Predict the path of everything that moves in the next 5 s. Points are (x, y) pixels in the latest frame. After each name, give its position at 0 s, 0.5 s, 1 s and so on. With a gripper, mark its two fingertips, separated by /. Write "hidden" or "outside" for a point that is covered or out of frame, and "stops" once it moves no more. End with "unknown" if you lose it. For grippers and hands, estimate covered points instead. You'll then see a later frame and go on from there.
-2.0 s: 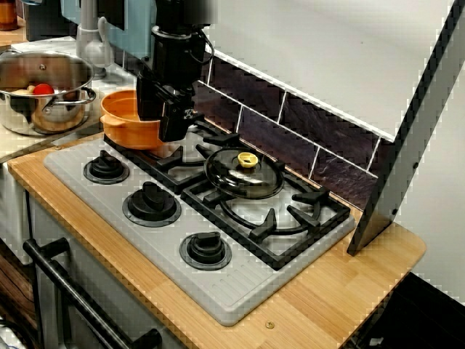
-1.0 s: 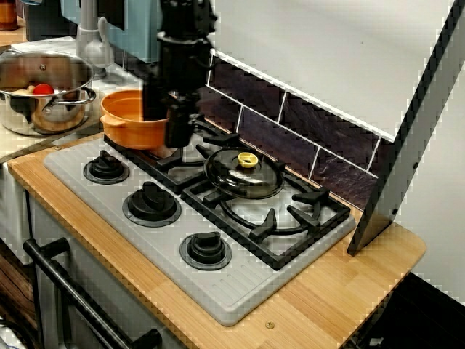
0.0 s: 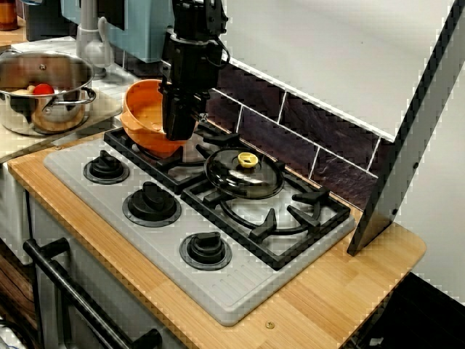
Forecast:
orange pot: (158, 119) (166, 114) (172, 119) (180, 127) (180, 126) (179, 125) stops
black robot gripper: (175, 134)/(179, 139) (181, 128)/(185, 133) (187, 126)/(191, 131) (195, 125)/(200, 130) (195, 125)/(200, 130) (194, 124)/(201, 130) (188, 121)/(206, 133) (190, 118)/(210, 129) (205, 114)/(227, 126) (226, 116)/(250, 134) (238, 116)/(260, 138)

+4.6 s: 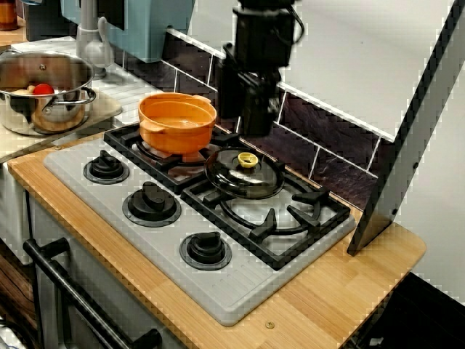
black robot gripper: (230, 116)/(254, 136) (240, 116)/(262, 138) (246, 117)/(266, 141) (244, 119)/(263, 143) (244, 130)/(262, 156) (242, 141)/(258, 167) (240, 144)/(256, 171) (239, 146)/(255, 173) (238, 148)/(254, 175) (241, 154)/(251, 173) (244, 160)/(249, 170)

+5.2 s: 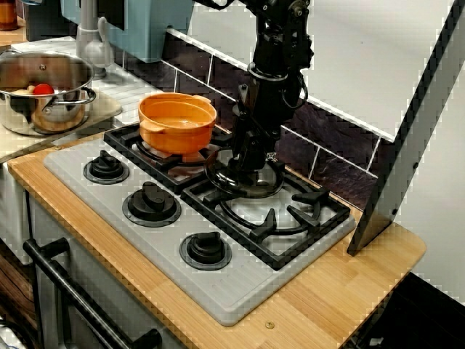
glass lid with yellow knob: (244, 172) (240, 167) (241, 134) (233, 114) (224, 94) (214, 86) (202, 85) (190, 85) (181, 85) (178, 89) (176, 98)
black robot gripper: (245, 162)/(248, 169) (239, 156)/(245, 163) (238, 119)/(246, 127) (228, 99)/(236, 106) (218, 79)/(227, 85) (208, 71)/(216, 76) (198, 71)/(205, 77) (187, 72)/(194, 77) (180, 72)/(186, 77) (177, 75)/(183, 81) (176, 84)/(181, 90)

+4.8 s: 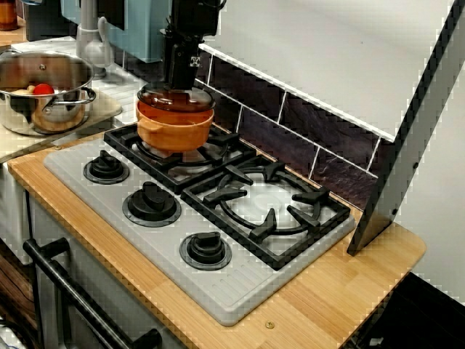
glass lid with yellow knob: (176, 97) (176, 100) (175, 103) (175, 104) (177, 104) (182, 97) (183, 97) (187, 97) (179, 101) (175, 104) (173, 107)
black robot gripper: (176, 83)/(181, 89) (175, 86)/(180, 92) (175, 89)/(180, 95) (175, 90)/(180, 96) (176, 90)/(181, 96) (180, 83)/(186, 89) (182, 84)/(187, 89) (185, 84)/(190, 90) (178, 88)/(183, 94) (174, 92)/(179, 97) (173, 95)/(177, 101)

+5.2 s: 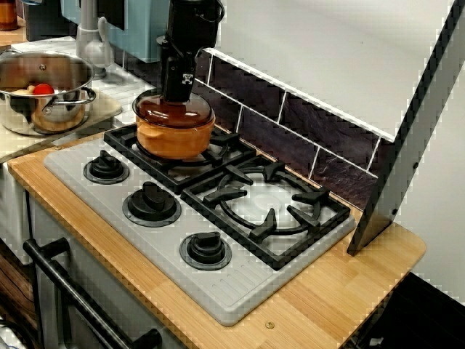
black robot gripper: (173, 96)/(177, 102) (170, 92)/(179, 103) (169, 88)/(179, 107) (167, 63)/(180, 72) (142, 41)/(159, 55) (124, 45)/(142, 60) (114, 46)/(132, 61) (108, 50)/(128, 65) (102, 47)/(126, 61) (99, 44)/(123, 57) (96, 48)/(119, 62)

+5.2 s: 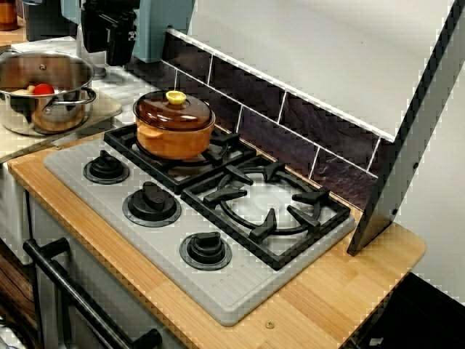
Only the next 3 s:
black robot gripper: (94, 51)/(118, 65) (84, 45)/(106, 59) (70, 44)/(89, 57) (69, 44)/(80, 57) (68, 36)/(74, 50) (67, 48)/(67, 65) (61, 61)/(58, 79)

